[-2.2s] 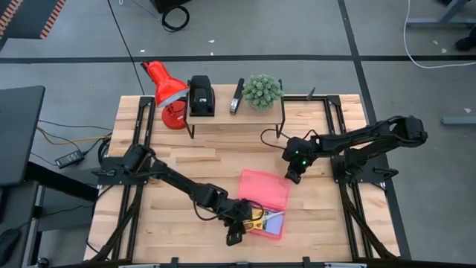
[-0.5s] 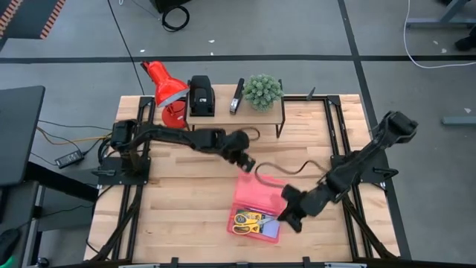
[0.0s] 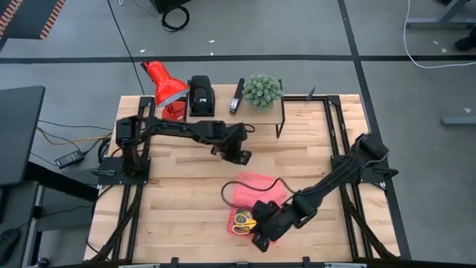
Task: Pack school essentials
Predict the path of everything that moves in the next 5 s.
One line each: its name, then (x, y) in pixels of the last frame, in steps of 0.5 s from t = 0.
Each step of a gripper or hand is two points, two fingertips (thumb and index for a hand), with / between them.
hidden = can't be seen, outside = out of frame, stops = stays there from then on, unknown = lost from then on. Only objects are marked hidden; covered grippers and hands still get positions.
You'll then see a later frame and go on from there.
pink plastic pencil case: (257, 207) (257, 207) (257, 207) (257, 206) (257, 207) (257, 208) (257, 208) (253, 204) (251, 201) stops
robot's left gripper: (238, 162)/(240, 163) (240, 166)/(241, 166) (252, 169)/(252, 169) (243, 174)/(244, 174) (244, 177)/(244, 177) (244, 180)/(245, 181) (246, 179)/(246, 180) (256, 173)/(257, 173) (237, 153)/(237, 153) (231, 166)/(232, 166) (237, 169)/(238, 170)
robot's right gripper: (252, 231)/(253, 231) (251, 237)/(252, 237) (255, 252)/(255, 252) (258, 263)/(258, 263) (260, 252)/(260, 252) (262, 244)/(262, 244) (262, 245)/(262, 245) (259, 241)/(259, 241) (262, 242)/(262, 242) (259, 237)/(259, 237) (258, 238)/(259, 237)

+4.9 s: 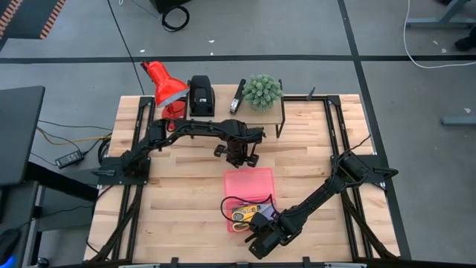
yellow-handled scissors: (253, 217) (254, 220) (256, 221) (255, 219) (251, 211) (246, 204) (245, 202) (245, 201) (246, 203) (247, 208) (247, 210)
robot's left gripper: (238, 168)/(238, 168) (237, 176)/(238, 176) (238, 178)/(239, 179) (239, 176)/(239, 176) (238, 177)/(239, 177) (238, 177)/(238, 177) (238, 178)/(238, 178) (238, 177)/(238, 177) (238, 180)/(238, 181) (238, 185)/(239, 185) (238, 185)/(239, 185)
robot's right gripper: (259, 238)/(259, 237) (258, 237)/(258, 237) (258, 237)/(258, 237) (257, 233)/(257, 232) (256, 227)/(256, 227) (253, 222)/(253, 222) (250, 218)/(250, 218) (250, 221)/(250, 220) (260, 207)/(260, 207) (261, 187)/(261, 187) (264, 195)/(264, 194)

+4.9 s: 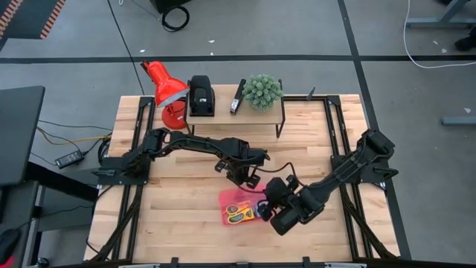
robot's left gripper: (238, 185)/(239, 186) (238, 184)/(239, 184) (238, 183)/(240, 184) (239, 183)/(240, 184) (240, 178)/(241, 178) (238, 189)/(239, 190) (236, 208)/(236, 209) (233, 213)/(233, 213) (233, 212)/(233, 213) (236, 203)/(237, 204) (236, 205)/(237, 207)
robot's right gripper: (264, 190)/(264, 190) (266, 201)/(266, 200) (265, 210)/(265, 210) (265, 207)/(266, 207) (265, 208)/(265, 208) (265, 210)/(265, 210) (265, 210)/(265, 210) (265, 211)/(265, 211) (266, 211)/(266, 211) (259, 211)/(259, 211) (256, 206)/(256, 206)

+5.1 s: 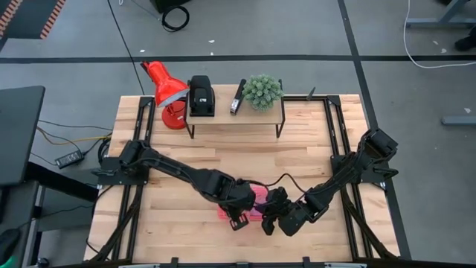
pink plastic pencil case: (243, 203) (245, 204) (246, 208) (245, 200) (247, 203) (248, 201) (248, 200) (249, 203) (247, 198) (246, 194) (242, 181)
robot's left gripper: (237, 209)/(238, 210) (240, 212)/(240, 213) (239, 217)/(239, 217) (243, 205)/(244, 206) (243, 212)/(243, 213) (247, 207)/(247, 207) (249, 205)/(249, 206) (248, 210)/(249, 210) (252, 203)/(252, 203) (252, 209)/(252, 210) (247, 202)/(247, 202)
robot's right gripper: (256, 207)/(256, 207) (259, 212)/(259, 212) (263, 219)/(263, 219) (261, 225)/(261, 225) (264, 219)/(264, 219) (265, 221)/(265, 220) (271, 228)/(271, 228) stops

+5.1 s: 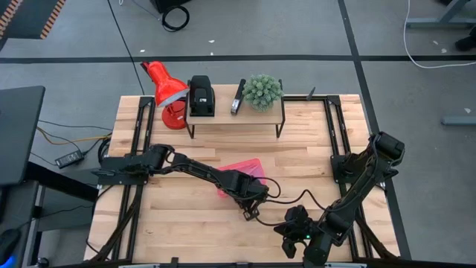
robot's left gripper: (247, 202)/(247, 202) (249, 202)/(250, 203) (240, 175)/(240, 175) (234, 182)/(234, 182) (237, 182)/(237, 182) (238, 183)/(238, 183) (240, 185)/(240, 185) (240, 187)/(240, 187) (246, 182)/(247, 184) (232, 174)/(232, 175) (228, 186)/(228, 187)
robot's right gripper: (275, 229)/(275, 229) (275, 222)/(275, 222) (261, 200)/(261, 200) (252, 181)/(253, 181) (251, 199)/(251, 198) (249, 196)/(249, 196) (250, 193)/(251, 193) (253, 195)/(253, 195) (266, 178)/(267, 178) (267, 177)/(267, 177) (267, 172)/(267, 171)

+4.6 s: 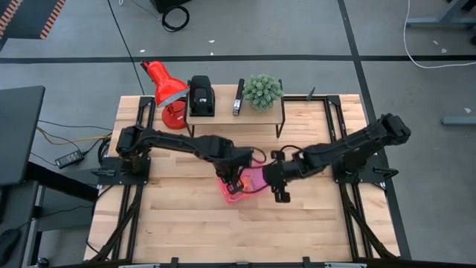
human hand: outside outside (0, 265)/(3, 258) outside outside (0, 255)/(2, 246) (0, 253)/(5, 246) (0, 249)/(10, 244) (1, 244)/(12, 244) stops
robot's left gripper: (230, 178)/(231, 179) (226, 187)/(226, 187) (234, 192)/(234, 192) (233, 192)/(233, 192) (231, 192)/(231, 192) (227, 185)/(227, 185) (225, 181)/(225, 181) (223, 180)/(223, 180) stops
robot's right gripper: (266, 180)/(266, 180) (267, 170)/(267, 170) (263, 173)/(263, 173) (259, 176)/(259, 175) (266, 180)/(266, 180) (261, 185)/(261, 184) (259, 183)/(259, 183) (258, 178)/(258, 177) (258, 178)/(258, 178) (258, 179)/(258, 179) (262, 174)/(262, 174)

